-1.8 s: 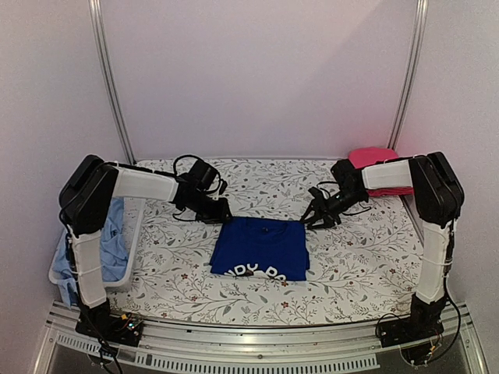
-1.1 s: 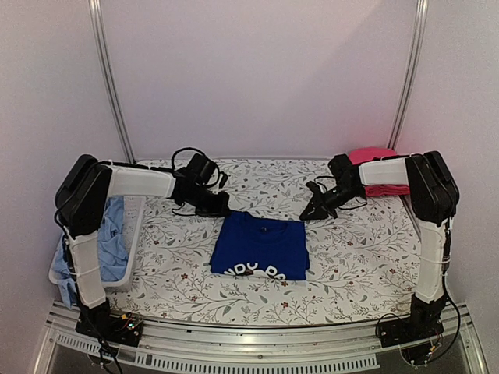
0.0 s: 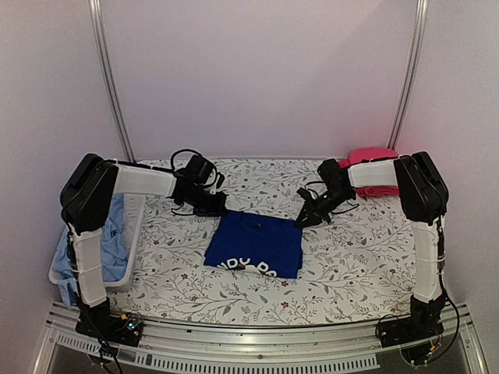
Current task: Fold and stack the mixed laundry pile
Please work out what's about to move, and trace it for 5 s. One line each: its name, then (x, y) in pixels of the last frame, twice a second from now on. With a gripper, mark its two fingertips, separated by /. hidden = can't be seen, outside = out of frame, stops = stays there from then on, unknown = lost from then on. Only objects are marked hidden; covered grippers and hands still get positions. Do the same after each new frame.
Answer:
dark blue printed T-shirt: (255, 244) (260, 239) (262, 238) (262, 239) (262, 240) (262, 240) (262, 239) (261, 237) (265, 230) (269, 223) (295, 201)
robot's left gripper: (226, 213)/(226, 213) (224, 214)/(224, 214) (220, 204)/(232, 202) (239, 257)/(246, 253) (239, 211)/(250, 215) (299, 256)/(301, 265) (303, 264)/(304, 265) (308, 242)/(308, 242) (309, 241)/(309, 241) (300, 229)/(308, 244) (257, 202)/(281, 222)
robot's right gripper: (295, 227)/(295, 227) (298, 216)/(299, 216) (290, 198)/(302, 206) (286, 252)/(292, 264) (307, 224)/(314, 234) (322, 238)/(331, 252) (323, 241)/(331, 257) (307, 234)/(317, 255) (292, 225)/(298, 240) (286, 221)/(287, 222) (313, 195)/(315, 195)

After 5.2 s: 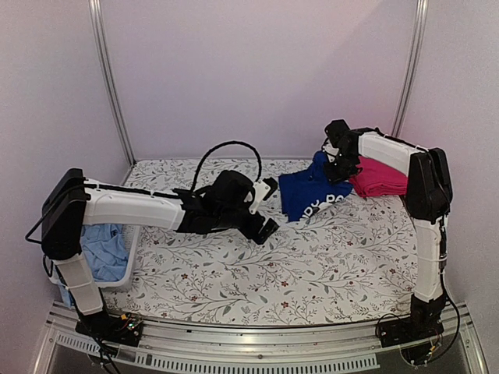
dark blue printed T-shirt: (313, 189) (350, 175) (360, 165) (374, 156) (382, 159) (383, 166) stops
robot's left gripper: (253, 208)/(277, 228) (250, 210)/(273, 230) (247, 210)/(271, 230) (248, 210)/(271, 230) (251, 211)/(274, 230) (254, 211)/(277, 231) (256, 214)/(279, 233) (246, 228)/(270, 245) stops
robot's right gripper: (334, 181)/(335, 181) (368, 163)/(369, 162) (377, 151)/(379, 150) (391, 149)/(393, 149) (394, 155)/(396, 155) (400, 157)/(415, 159) (397, 155)/(409, 159) (360, 152)/(372, 154) (351, 166)/(364, 165) (362, 168)/(365, 168) (358, 167)/(359, 166)

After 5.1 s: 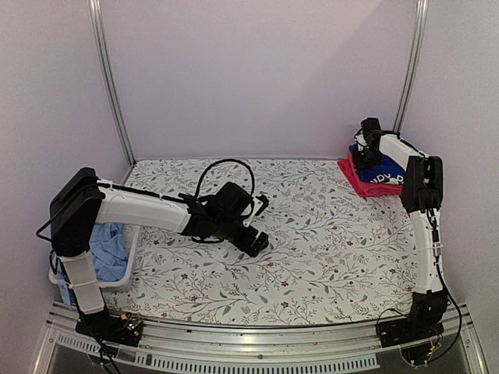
light blue button-up shirt: (95, 245) (95, 245) (95, 245) (95, 245) (95, 245) (96, 243) (97, 217) (116, 159) (244, 127) (272, 208) (267, 229)
white plastic laundry basket: (99, 242) (99, 242) (99, 242) (99, 242) (99, 242) (99, 241) (100, 237) (104, 232) (115, 228) stops
robot's left gripper: (243, 228)/(266, 244) (243, 228)/(266, 245) (239, 203)/(266, 216) (153, 169)/(182, 157) (89, 268)/(115, 248) (85, 264)/(107, 245) (90, 225)/(90, 225) (101, 84)/(101, 84) (250, 51)/(250, 51) (255, 142)/(268, 141) (220, 193)/(242, 195)
robot's right gripper: (357, 166)/(358, 166) (353, 166)/(356, 166) (345, 158)/(367, 157) (348, 137)/(370, 141) (329, 155)/(350, 160) (330, 156)/(352, 161) (330, 156)/(350, 161) (327, 153)/(346, 160) (333, 145)/(351, 153) (341, 146)/(358, 156) (314, 181)/(330, 188)

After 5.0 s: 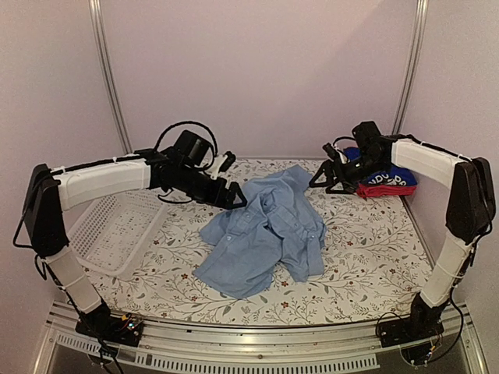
light blue button-up shirt: (267, 231) (267, 231) (268, 229) (269, 218) (257, 206) (248, 206) (255, 170) (267, 137) (289, 175) (302, 240) (301, 240)
robot's left gripper: (222, 199)/(245, 202) (218, 251)/(239, 262) (228, 280)/(242, 296) (255, 199)/(255, 199) (206, 147)/(206, 147) (205, 157)/(205, 157) (193, 143)/(193, 143) (161, 83)/(161, 83) (184, 144)/(198, 138) (214, 196)/(232, 196) (237, 236)/(256, 245)
robot's right gripper: (310, 185)/(326, 191) (311, 239)/(328, 240) (311, 244)/(327, 244) (315, 225)/(330, 220) (284, 255)/(303, 237) (269, 264)/(286, 244) (283, 194)/(284, 193) (363, 81)/(364, 81) (346, 125)/(367, 124) (342, 212)/(362, 217) (347, 274)/(370, 278)

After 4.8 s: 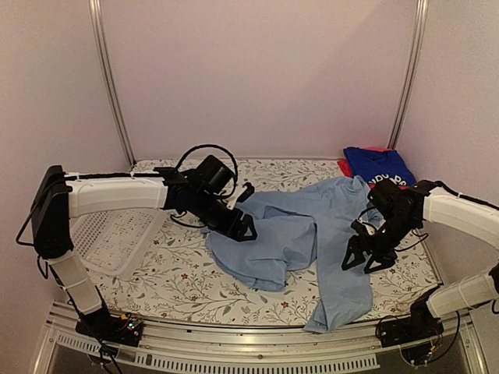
light blue button-up shirt: (302, 240) (301, 239) (300, 238) (299, 238) (299, 238) (299, 238) (295, 234) (292, 228) (303, 215) (311, 208) (307, 209)
robot's left gripper: (236, 231)/(256, 238) (229, 240)/(242, 245) (202, 214)/(214, 216) (197, 210)/(211, 212) (206, 207)/(225, 213) (214, 220)/(233, 227) (215, 225)/(233, 233) (229, 246)/(249, 260) (246, 261)/(259, 272) (211, 271)/(223, 282) (198, 211)/(213, 205)
robot's right gripper: (343, 268)/(365, 271) (345, 283)/(372, 286) (340, 291)/(368, 294) (349, 307)/(360, 308) (340, 281)/(355, 283) (338, 314)/(370, 308) (341, 301)/(342, 301) (331, 218)/(332, 218) (355, 123)/(356, 123) (371, 86)/(372, 86) (363, 90)/(363, 90)

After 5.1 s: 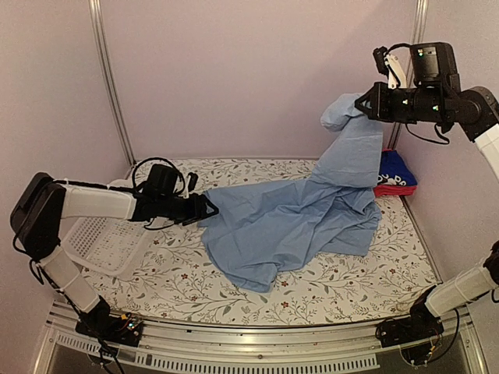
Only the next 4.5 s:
light blue button-up shirt: (305, 210) (304, 211) (300, 216) (300, 216) (302, 208) (300, 182) (342, 164) (370, 191) (364, 221) (359, 231)
robot's left gripper: (206, 215)/(218, 211) (213, 206)/(226, 203) (216, 206)/(224, 212) (215, 216)/(220, 222) (219, 207)/(219, 207) (210, 133)/(210, 133) (215, 82)/(215, 82) (216, 167)/(233, 191) (287, 180)/(298, 199) (280, 236)/(281, 237)
robot's right gripper: (356, 103)/(356, 104) (357, 103)/(357, 104) (345, 124)/(346, 124) (348, 124)/(348, 124) (352, 121)/(353, 121) (377, 51)/(378, 51) outside (415, 25)/(416, 25) (409, 115)/(410, 115) (399, 135)/(400, 135)

